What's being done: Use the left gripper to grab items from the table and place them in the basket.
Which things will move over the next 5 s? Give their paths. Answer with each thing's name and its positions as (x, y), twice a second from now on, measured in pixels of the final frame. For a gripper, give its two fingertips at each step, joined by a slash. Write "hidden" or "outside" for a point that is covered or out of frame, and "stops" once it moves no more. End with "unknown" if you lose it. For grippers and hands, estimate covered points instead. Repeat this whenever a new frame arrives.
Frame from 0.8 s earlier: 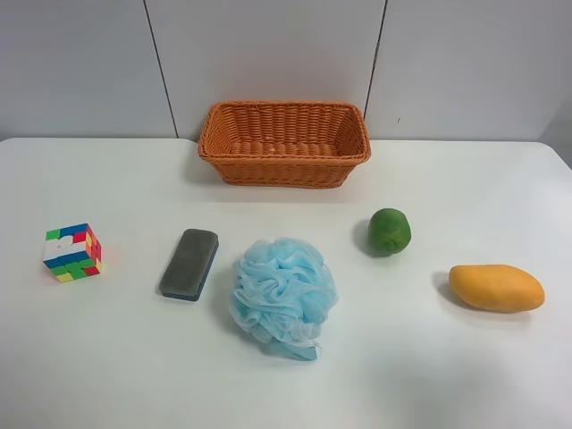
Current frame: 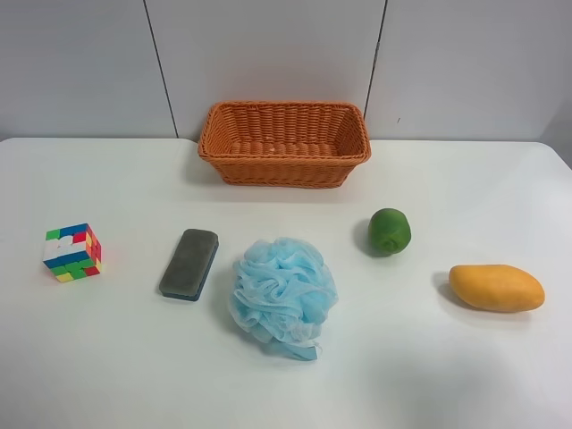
gray and blue board eraser: (189, 265) (189, 265) (189, 265) (189, 265) (189, 265) (189, 265) (189, 265) (189, 264) (187, 253) (192, 177) (231, 82)
black robot gripper: outside outside outside (48, 180)/(108, 193) (125, 223)/(199, 237) (149, 248)/(217, 259) (155, 260)/(222, 271) (164, 264)/(214, 272) (166, 252)/(205, 259) (169, 177)/(212, 184) (208, 82)/(251, 87)

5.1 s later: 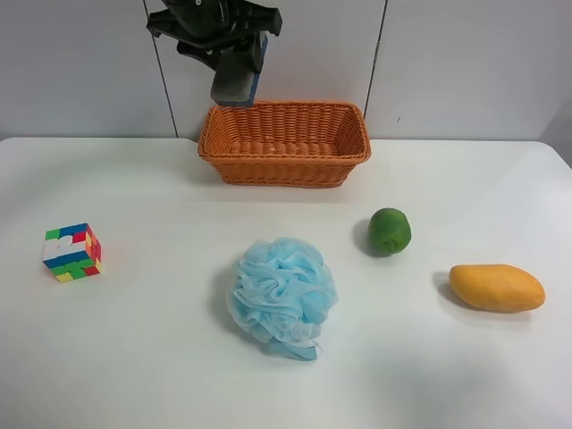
gray and blue board eraser: (240, 69) (269, 99) (268, 119) (268, 140) (267, 150) stops
black robot gripper: (216, 69)/(259, 73) (253, 95)/(286, 99) (251, 110)/(293, 114) (249, 125)/(299, 128) (219, 108)/(279, 115) (130, 87)/(205, 99) (64, 96)/(147, 110) outside outside outside outside

